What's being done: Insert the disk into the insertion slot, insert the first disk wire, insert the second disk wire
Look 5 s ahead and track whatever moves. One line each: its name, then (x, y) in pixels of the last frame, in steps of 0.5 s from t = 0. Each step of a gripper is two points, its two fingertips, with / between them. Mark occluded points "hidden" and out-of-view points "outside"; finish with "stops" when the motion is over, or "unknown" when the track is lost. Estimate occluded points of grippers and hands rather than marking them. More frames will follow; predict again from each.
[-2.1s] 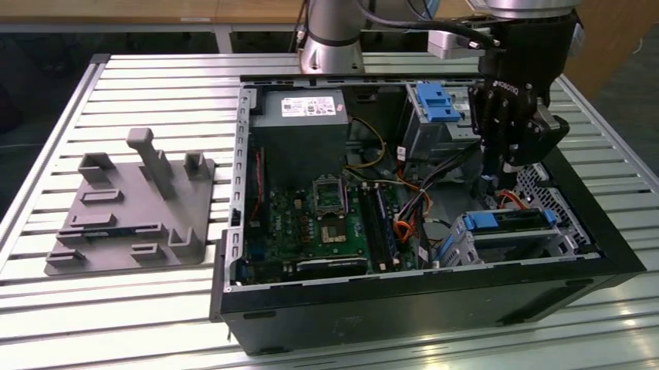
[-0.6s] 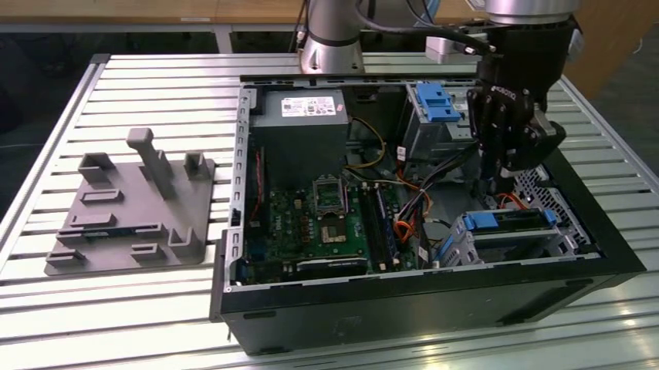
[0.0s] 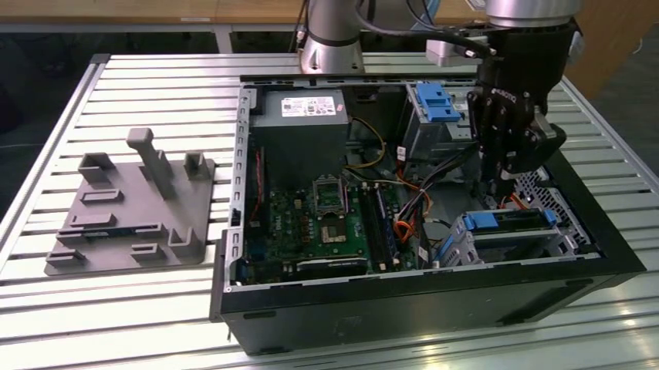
gripper: (487, 182)/(499, 194) (488, 185)/(497, 193) (489, 187)/(495, 193) (489, 189)/(494, 195) (491, 192)/(493, 194) (491, 193)/(493, 195) (493, 193)/(494, 195) (496, 193)/(498, 195) (498, 193)/(500, 195) (506, 193)/(508, 195) (506, 193)/(508, 195)

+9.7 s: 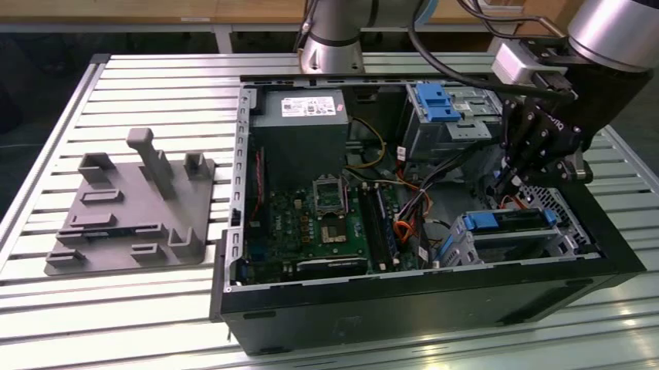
gripper: (501, 189)/(503, 192) (501, 189)/(503, 192) (505, 191)/(506, 194) (506, 193)/(508, 196) (507, 195)/(508, 198) (508, 196)/(509, 198) (508, 195)/(509, 198) (509, 196)/(510, 199) stops

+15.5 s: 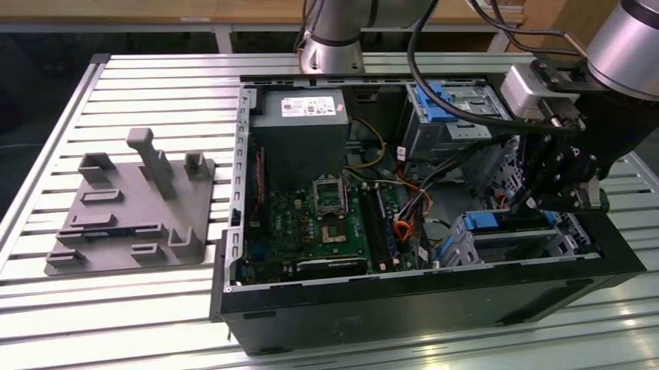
gripper: (517, 209)/(519, 212) (516, 207)/(518, 210) (516, 199)/(518, 202) (514, 192)/(515, 195) (514, 192)/(515, 195) (512, 189)/(516, 197) (511, 188)/(515, 196) (510, 185)/(515, 193) (510, 179)/(515, 187) (504, 179)/(508, 187) (500, 172)/(504, 180)

